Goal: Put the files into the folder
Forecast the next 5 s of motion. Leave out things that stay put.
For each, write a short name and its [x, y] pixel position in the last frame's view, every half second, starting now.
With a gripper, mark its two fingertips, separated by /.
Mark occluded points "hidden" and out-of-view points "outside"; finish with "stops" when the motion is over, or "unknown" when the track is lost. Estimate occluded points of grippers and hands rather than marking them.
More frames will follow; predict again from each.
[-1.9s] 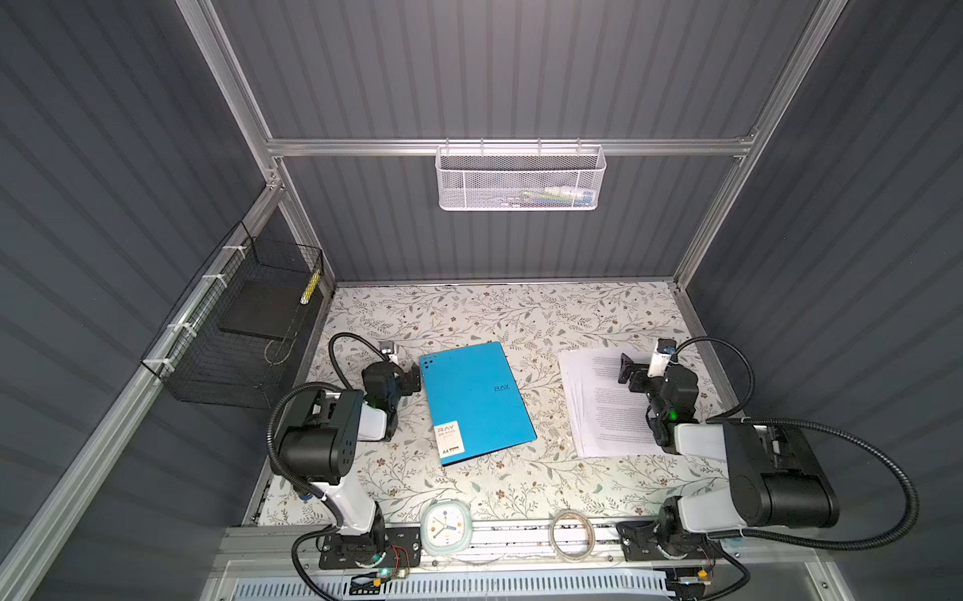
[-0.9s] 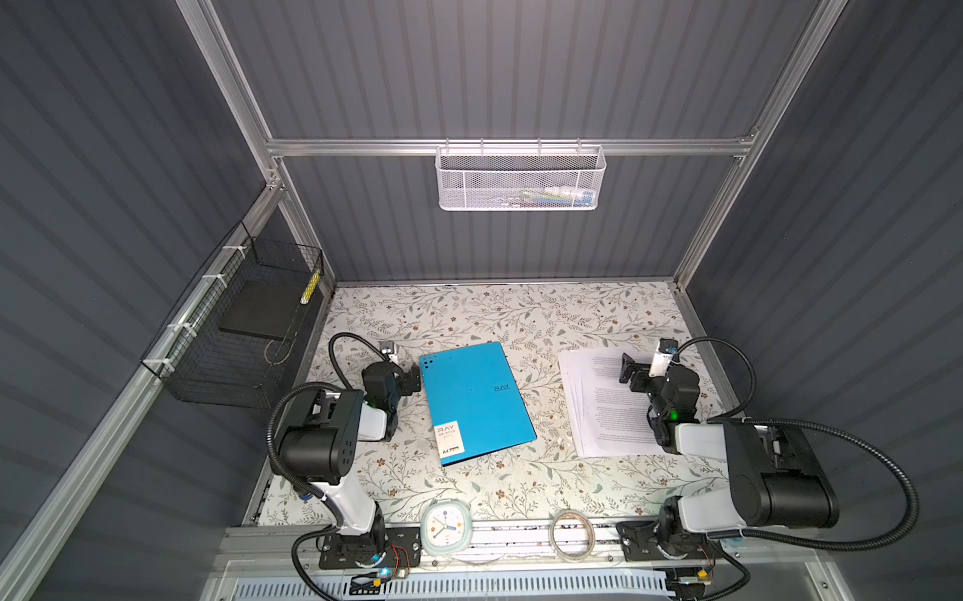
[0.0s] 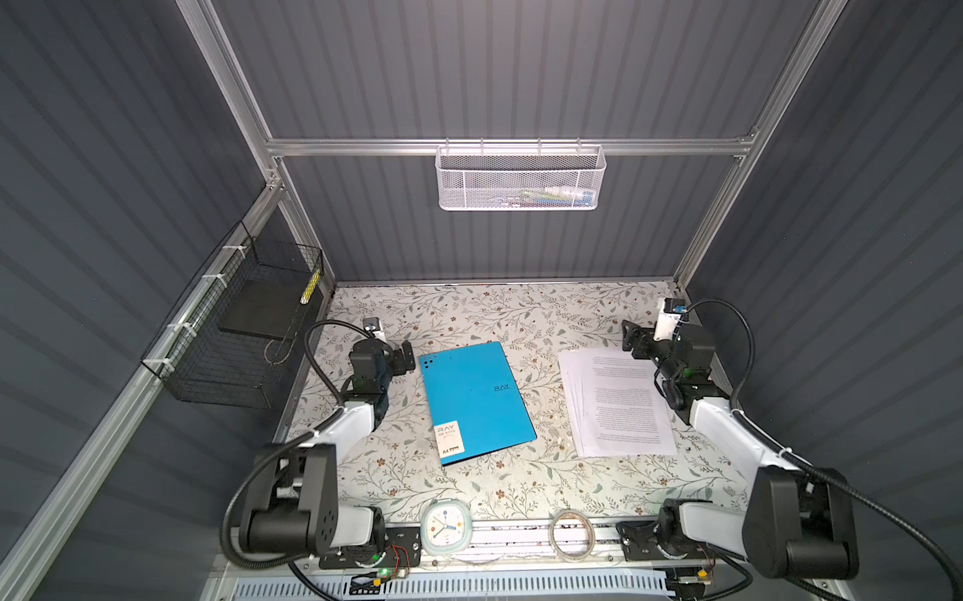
blue folder with black interior: [476, 401] [476, 401] [476, 401] [476, 401] [476, 401] [479, 400] [484, 395] [489, 391] [494, 389] [492, 386] [479, 385]
robot's left gripper: [369, 348]/[405, 342] [408, 381]/[442, 374] [416, 400]/[448, 392] [421, 406]/[453, 398] [429, 407]/[460, 400] [434, 404]/[465, 398] [439, 398]/[468, 392] [442, 397]/[470, 393] [452, 398]/[478, 395] [455, 393]/[480, 391] [451, 381]/[476, 380]
robot's right gripper: [622, 323]/[651, 324] [544, 376]/[562, 370] [515, 394]/[533, 389] [507, 400]/[525, 395] [503, 399]/[521, 395] [505, 400]/[522, 398] [509, 394]/[526, 393] [510, 389]/[527, 387] [514, 388]/[534, 386] [510, 379]/[526, 377] [494, 385]/[508, 380]

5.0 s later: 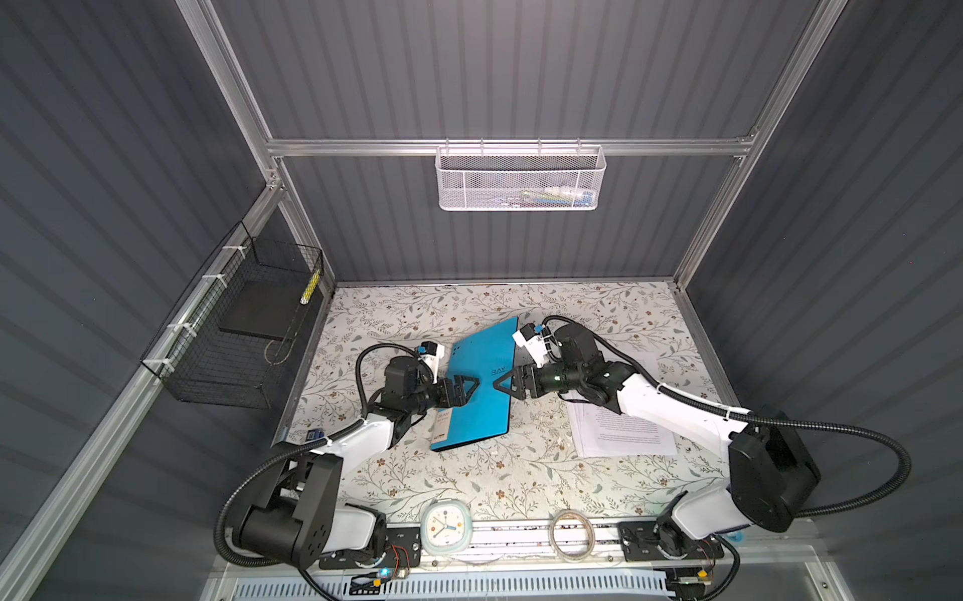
blue folder with black interior: [479, 385] [467, 396] [464, 400] [465, 400] [471, 396] [474, 390] [483, 386] [484, 384] [482, 383] stops
robot's left gripper: [451, 381]/[476, 380] [403, 394]/[434, 384] [405, 401]/[437, 391] [417, 403]/[447, 395] [429, 401]/[458, 396] [432, 399]/[461, 393] [440, 391]/[466, 387] [435, 387]/[461, 382] [387, 353]/[417, 341] [363, 335]/[398, 322] [382, 334]/[414, 326]
robot's right gripper: [494, 385]/[508, 380] [475, 372]/[489, 365] [498, 394]/[518, 392] [496, 406]/[516, 405] [497, 400]/[515, 401] [497, 379]/[512, 380] [483, 378]/[495, 377] [476, 374]/[488, 371] [449, 365]/[460, 359] [418, 372]/[430, 364] [412, 377]/[424, 366]

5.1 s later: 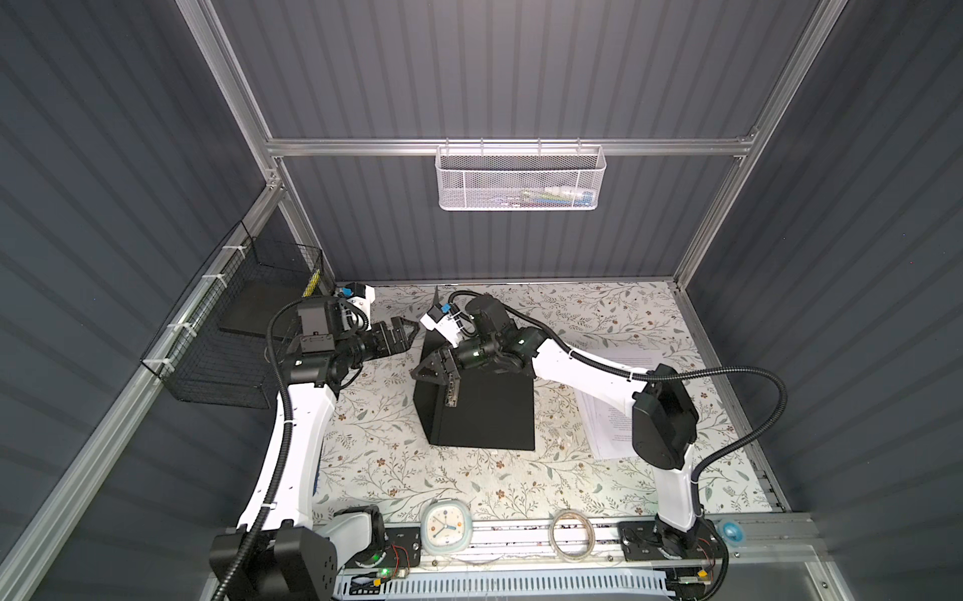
blue folder with black interior: [474, 383] [472, 383] [474, 383] [462, 383] [450, 383] [449, 383] [445, 385] [440, 392] stops
robot's left gripper: [384, 334]/[416, 327] [398, 346]/[425, 337] [397, 347]/[424, 338] [392, 350]/[421, 340] [386, 356]/[417, 345] [382, 370]/[414, 358] [356, 380]/[395, 366] [337, 357]/[381, 345] [427, 397]/[460, 390] [441, 390]/[473, 386] [450, 394]/[481, 393]
robot's right gripper: [411, 377]/[423, 367] [410, 378]/[421, 367] [412, 382]/[424, 370] [413, 384]/[425, 371] [456, 379]/[472, 370] [484, 390]/[504, 382] [499, 400]/[520, 393] [526, 393]/[547, 391] [522, 379]/[542, 377] [530, 399]/[551, 400] [523, 395]/[543, 396]

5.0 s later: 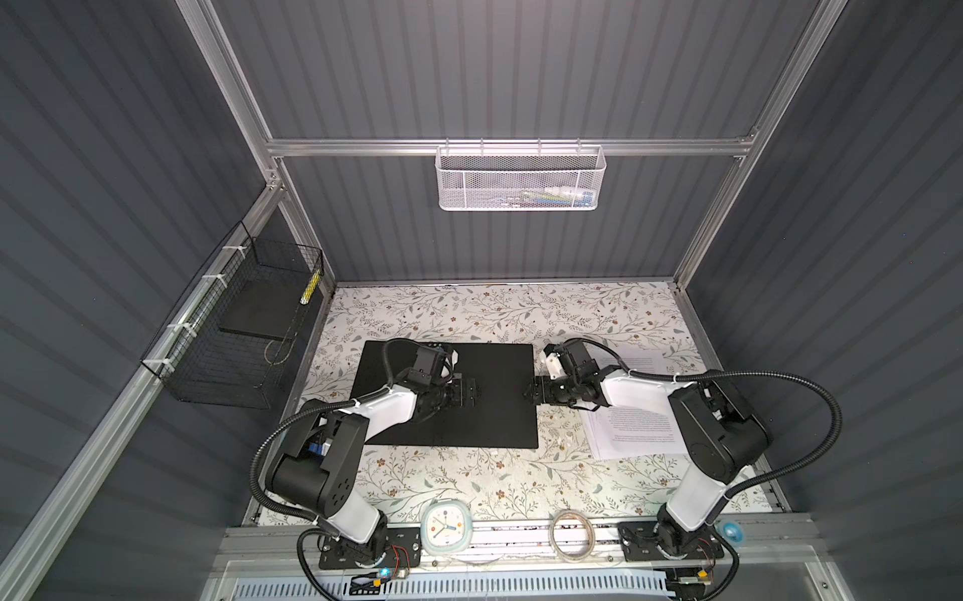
blue folder with black interior: [442, 394] [449, 394] [457, 399] stops
robot's left gripper: [450, 394]/[481, 393] [457, 395]/[487, 395] [468, 399]/[497, 398] [443, 376]/[477, 373] [395, 386]/[405, 382] [412, 394]/[412, 394] stops
robot's right gripper: [523, 395]/[543, 396] [519, 383]/[538, 385] [524, 373]/[545, 375] [528, 360]/[549, 359] [489, 384]/[501, 380] [472, 395]/[480, 391] [467, 399]/[474, 396] stops

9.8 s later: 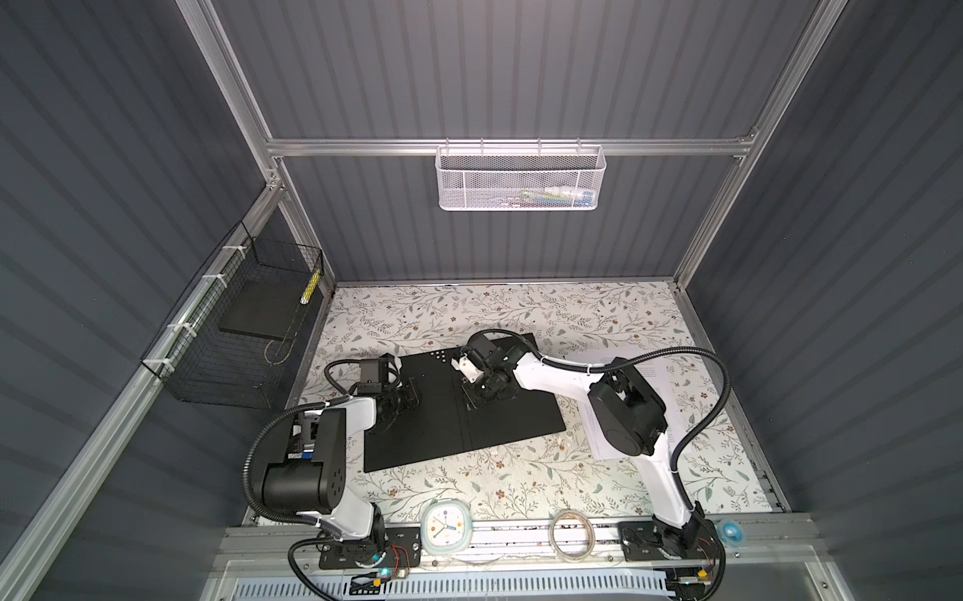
robot's right gripper: [467, 402]/[468, 401] [469, 403]/[469, 403] [470, 404]/[470, 404] [471, 406]/[471, 406] [479, 408]/[479, 408] [482, 391]/[489, 387] [469, 396]/[477, 394] [467, 396]/[473, 394] [468, 401]/[472, 399] stops

